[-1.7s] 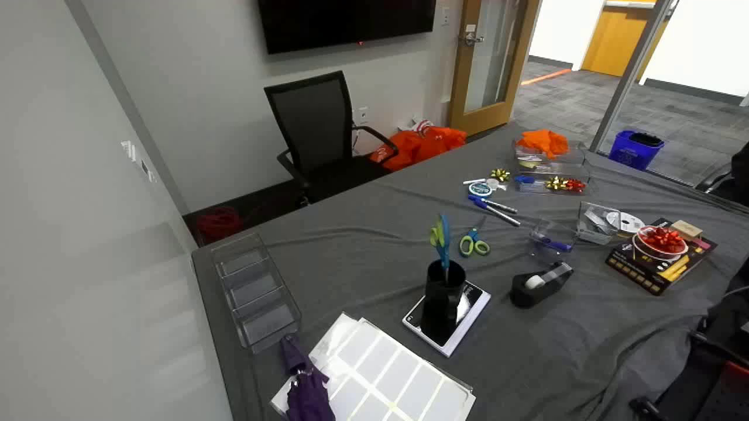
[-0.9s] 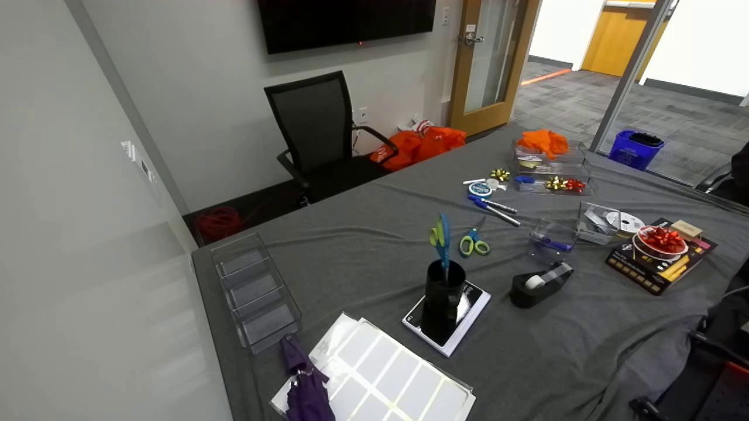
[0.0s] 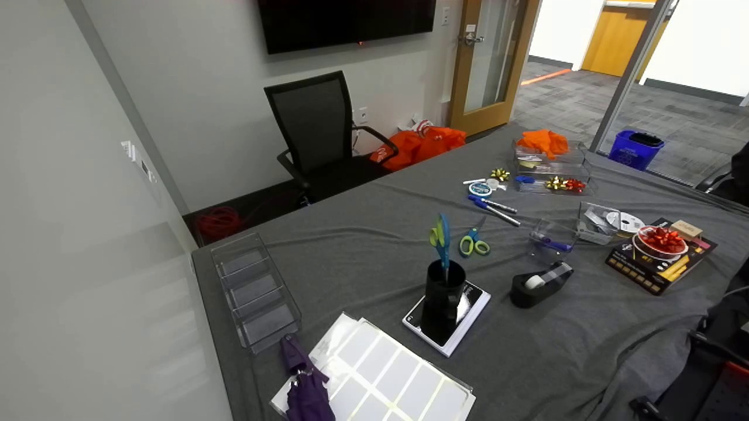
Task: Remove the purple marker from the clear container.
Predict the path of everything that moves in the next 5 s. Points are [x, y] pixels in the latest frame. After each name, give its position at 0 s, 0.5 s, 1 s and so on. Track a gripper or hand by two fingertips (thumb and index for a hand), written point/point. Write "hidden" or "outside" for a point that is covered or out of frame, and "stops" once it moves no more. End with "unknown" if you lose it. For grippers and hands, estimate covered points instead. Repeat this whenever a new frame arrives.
gripper: outside outside outside outside/[713, 191] [707, 187]/[653, 179] [680, 185]/[627, 171] [680, 184]/[627, 170] [656, 197]/[604, 185] [608, 201]/[564, 189] [604, 201]/[561, 188] [595, 214]/[554, 200]

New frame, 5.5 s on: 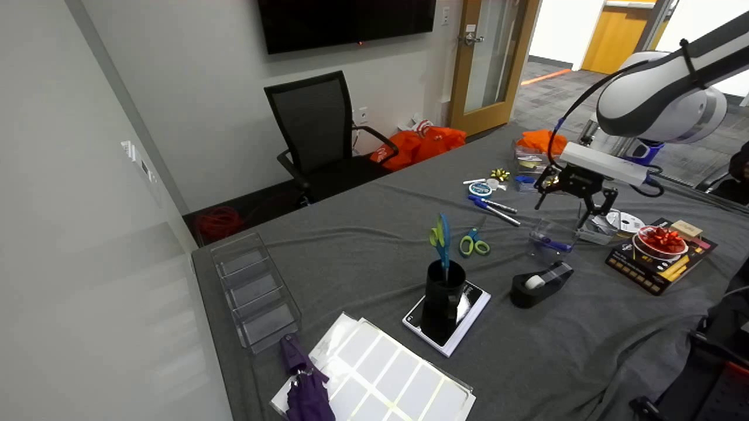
purple marker: [550, 242] [550, 242] [550, 242] [550, 242] [550, 242] [550, 242] [549, 242] [552, 233] [556, 221] [546, 185] [521, 180]
human hand: outside outside outside outside outside outside outside outside outside [747, 136]/[747, 150] [725, 155]/[728, 168]
gripper: [578, 224]/[540, 208] [564, 234]/[530, 218] [556, 239]/[529, 226] [549, 238]/[539, 233] [553, 240]/[541, 234] [554, 239]/[537, 232] [547, 240]/[541, 237] [548, 239]/[542, 237] [556, 224]/[550, 221] [549, 189]/[542, 186] [522, 181]/[516, 179]

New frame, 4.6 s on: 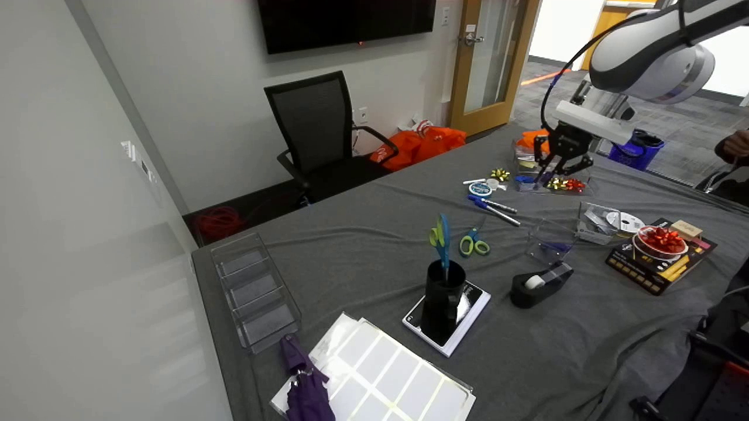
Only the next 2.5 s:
purple marker: [543, 180] [516, 181] [503, 194] [493, 204] [492, 211] [491, 215]
white ring-shaped controller: hidden [731, 157] [729, 168] [727, 175] [731, 171] [737, 164]
human hand: [744, 139]/[745, 153] [722, 159]/[726, 171] [719, 169]/[724, 182] [717, 177]/[723, 190] [722, 174]/[728, 187] [729, 167]/[735, 180]
gripper: [544, 184]/[538, 181] [516, 185]/[511, 182] [498, 195]/[493, 193] [498, 203]/[493, 202] [495, 206]/[490, 205] [503, 205]/[484, 200]

